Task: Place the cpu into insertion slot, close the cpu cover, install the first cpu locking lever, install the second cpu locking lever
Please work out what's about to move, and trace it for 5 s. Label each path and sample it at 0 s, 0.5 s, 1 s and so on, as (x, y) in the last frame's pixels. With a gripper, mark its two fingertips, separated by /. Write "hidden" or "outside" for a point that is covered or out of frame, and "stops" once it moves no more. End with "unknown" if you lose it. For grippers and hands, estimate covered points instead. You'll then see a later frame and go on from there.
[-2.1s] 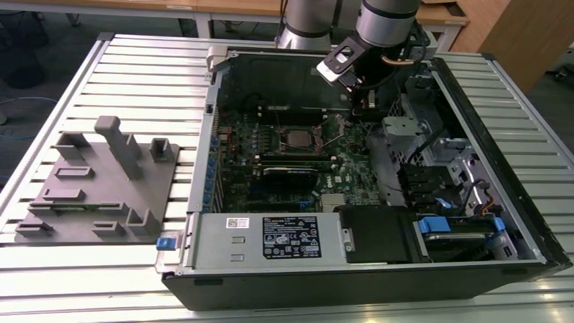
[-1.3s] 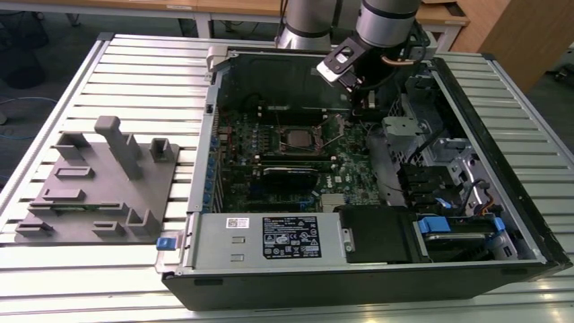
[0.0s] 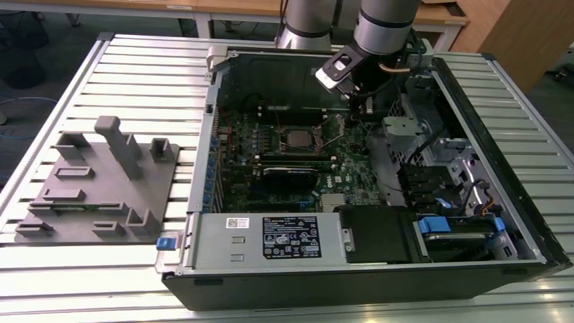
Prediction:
metal cpu cover: (333, 131) (332, 131) (332, 130) (328, 129) (324, 129) (320, 128) (313, 130) (305, 135) (300, 138) stops
gripper: (351, 130)/(351, 130) (351, 131)/(351, 130) (350, 131)/(350, 130) (345, 131)/(345, 130) (338, 131)/(338, 131) (332, 131)/(331, 131) (326, 131)/(326, 131) stops

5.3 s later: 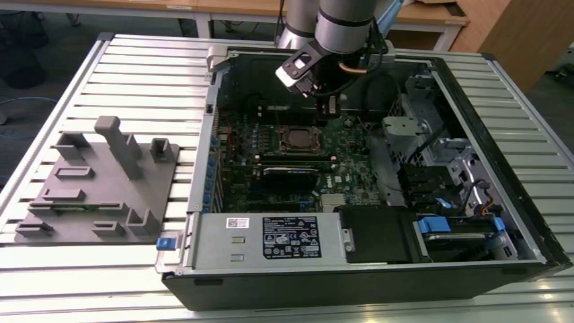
gripper: (320, 131)/(320, 131) (319, 131)/(319, 131) (317, 132)/(317, 131) (313, 133)/(313, 132) (312, 134)/(312, 133) (311, 134)/(311, 134) (308, 135)/(308, 135) (306, 136)/(305, 136) stops

